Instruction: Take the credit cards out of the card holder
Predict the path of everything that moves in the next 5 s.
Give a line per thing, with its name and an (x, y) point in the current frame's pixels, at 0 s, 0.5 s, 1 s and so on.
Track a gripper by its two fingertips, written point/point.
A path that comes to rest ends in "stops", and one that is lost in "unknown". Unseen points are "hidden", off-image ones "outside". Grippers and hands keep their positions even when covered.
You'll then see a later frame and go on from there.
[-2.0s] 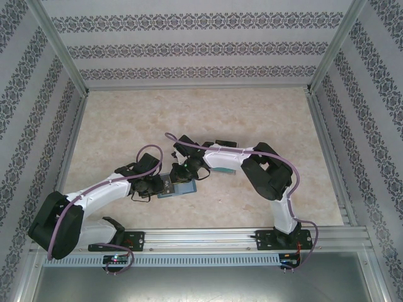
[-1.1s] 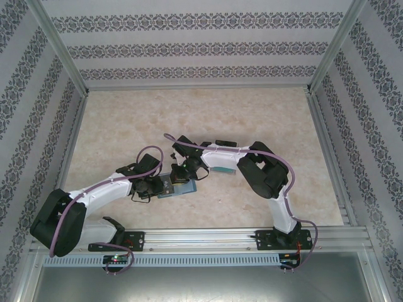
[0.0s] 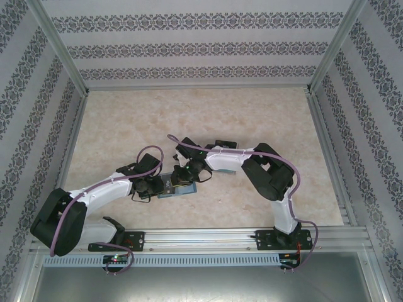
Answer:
black credit card: (168, 184) (168, 184) (169, 184) (170, 184) (171, 184) (180, 181) (185, 178) (182, 180) (181, 181) (184, 177) (199, 155)
robot's right gripper: (173, 186)/(176, 186) (173, 187)/(176, 187) (174, 186)/(177, 187) (172, 187)/(175, 187) (174, 186)/(174, 186) (185, 183)/(185, 183) (189, 179)/(189, 179) (184, 183)/(184, 184) (181, 183)/(184, 183) (182, 182)/(182, 182) (198, 158)/(198, 158)

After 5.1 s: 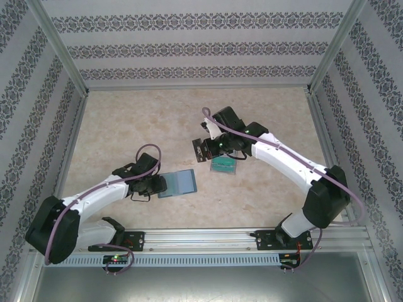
black credit card: (202, 150) hidden (226, 150) (227, 150) (226, 148) stops
robot's left gripper: (156, 182)/(163, 180) (146, 170)/(166, 164) (144, 170)/(165, 164) (143, 171)/(164, 165) (142, 171)/(163, 165) (142, 171)/(163, 165) (143, 172)/(164, 166) (148, 176)/(165, 170) (154, 180)/(167, 176) (158, 181)/(169, 177) (159, 183)/(170, 180)
robot's right gripper: (202, 153)/(202, 153) (218, 148)/(218, 148) (226, 146)/(227, 145) (227, 145)/(227, 144) (226, 149)/(228, 144) (230, 137)/(233, 131) (225, 128)/(225, 128) (200, 153)/(201, 153) (194, 177)/(195, 177) (193, 184)/(193, 184) (193, 185)/(194, 185)

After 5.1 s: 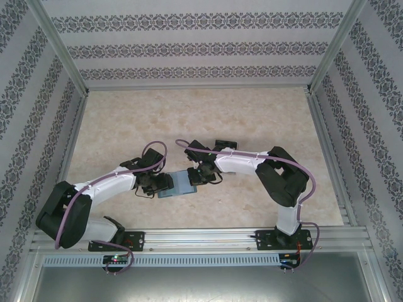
teal credit card: (167, 185) (169, 184) (172, 181) (172, 181) (171, 181) (170, 181) (171, 181) stops
robot's left gripper: (160, 183)/(170, 180) (165, 181)/(175, 178) (166, 177)/(179, 173) (161, 175)/(177, 171) (160, 177)/(164, 176) (158, 181)/(161, 181) stops
robot's right gripper: (193, 185)/(194, 185) (193, 185)/(194, 185) (193, 185)/(194, 185) (195, 181)/(195, 181) (180, 173)/(182, 173) (175, 180)/(177, 180) (174, 183)/(177, 184) (174, 184)/(176, 184) (175, 185)/(175, 185) (181, 182)/(181, 182) (178, 182)/(181, 183)

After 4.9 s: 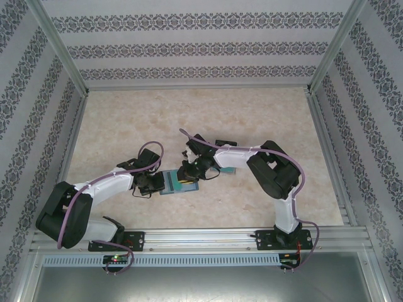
teal credit card: (174, 181) (173, 181) (173, 180) (173, 180) (184, 174) (191, 167) (203, 155) (218, 160) (223, 163) stops
robot's left gripper: (161, 181)/(161, 181) (161, 181)/(161, 181) (161, 181)/(161, 181) (161, 181)/(161, 181) (161, 181)/(161, 181) (161, 181)/(161, 181) (155, 174)/(172, 169) (152, 166)/(171, 161) stops
robot's right gripper: (178, 182)/(181, 183) (177, 181)/(180, 182) (176, 181)/(179, 181) (176, 182)/(176, 183) (187, 179)/(188, 179) (192, 172)/(192, 172) (204, 157)/(204, 157) (224, 157)/(224, 157) (227, 160)/(227, 159) (225, 162)/(225, 162) (229, 158)/(230, 155)

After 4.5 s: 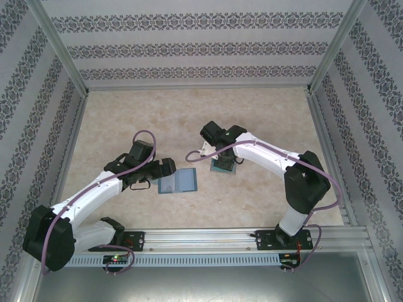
robot's left gripper: (152, 166)/(171, 161) (151, 166)/(171, 161) (151, 166)/(170, 161) (151, 168)/(169, 163) (155, 172)/(169, 168) (160, 176)/(168, 174) (160, 179)/(168, 177) (165, 178)/(175, 175) (167, 174)/(175, 172) (159, 173)/(168, 170) (159, 176)/(168, 173)
robot's right gripper: (225, 162)/(225, 162) (229, 158)/(230, 156) (223, 147)/(223, 147) (214, 143)/(214, 143) (194, 171)/(194, 171) (196, 179)/(196, 179) stops

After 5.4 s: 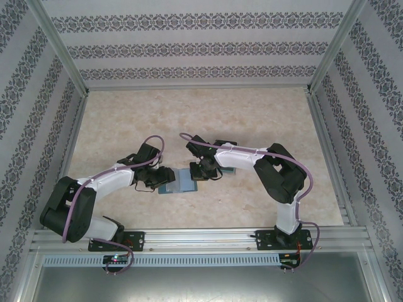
robot's left gripper: (164, 176)/(172, 173) (166, 175)/(180, 170) (162, 173)/(180, 167) (159, 173)/(178, 168) (160, 176)/(178, 170) (163, 176)/(179, 170) (165, 175)/(183, 169) (160, 175)/(178, 169) (160, 174)/(164, 173) (160, 177)/(162, 176) (160, 177)/(161, 177)
robot's right gripper: (196, 181)/(196, 181) (196, 181)/(196, 181) (196, 181)/(196, 181) (196, 181)/(196, 181) (196, 181)/(196, 181) (196, 181)/(196, 181) (196, 181)/(196, 181) (196, 181)/(196, 181) (179, 177)/(180, 177) (174, 183)/(176, 183) (175, 184)/(177, 184)

